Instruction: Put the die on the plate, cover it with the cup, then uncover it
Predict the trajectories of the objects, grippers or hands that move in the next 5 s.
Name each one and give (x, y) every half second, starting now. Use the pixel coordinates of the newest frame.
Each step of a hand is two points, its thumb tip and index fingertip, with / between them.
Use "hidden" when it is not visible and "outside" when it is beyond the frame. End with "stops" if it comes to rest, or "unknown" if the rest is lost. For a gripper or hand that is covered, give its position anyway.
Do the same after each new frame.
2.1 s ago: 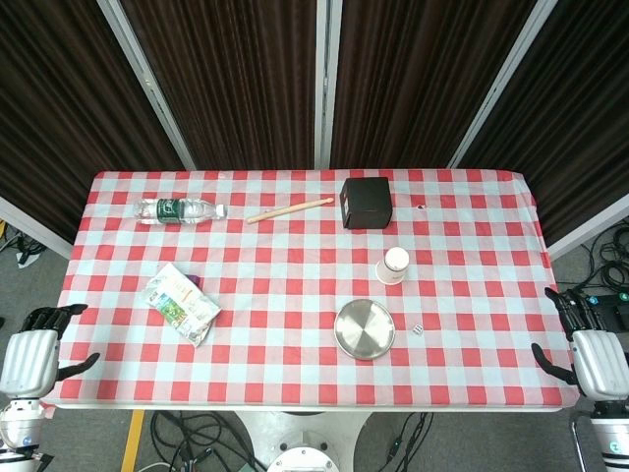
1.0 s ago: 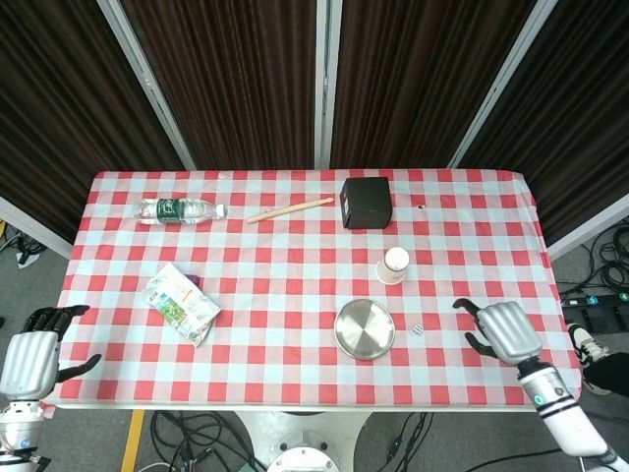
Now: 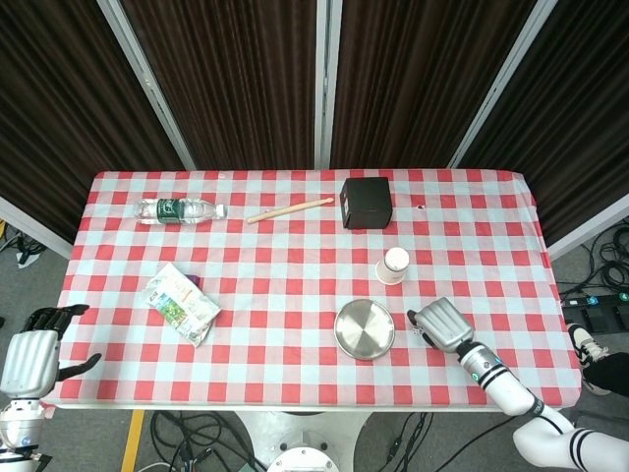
small white die: (418, 329) (415, 326) (387, 321) (367, 318) (366, 318) (366, 318) (366, 318) (366, 318) hidden hidden hidden
white paper cup: (392, 266) (392, 266) (392, 266) (392, 266) (392, 266) (392, 266) (391, 266) (384, 276) (364, 317) (363, 326) (365, 331)
right robot hand: (424, 335)/(415, 324) (419, 331)/(411, 323) (391, 327)/(383, 317) (380, 324)/(362, 296) (399, 308)/(379, 260) (412, 282)/(403, 237) (402, 275)/(396, 245) (395, 282)/(387, 257) (380, 322)/(364, 298) (377, 332)/(360, 306) (379, 337)/(360, 312)

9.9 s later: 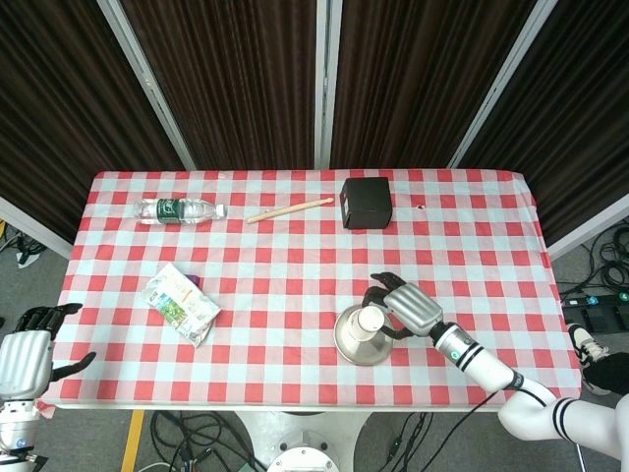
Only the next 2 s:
white paper cup: (366, 324) (365, 326) (368, 312) (396, 281) (398, 283)
right robot hand: (381, 327)/(363, 305) (382, 330)/(363, 308) (387, 317)/(370, 293) (411, 287)/(400, 262) (430, 285)/(418, 241)

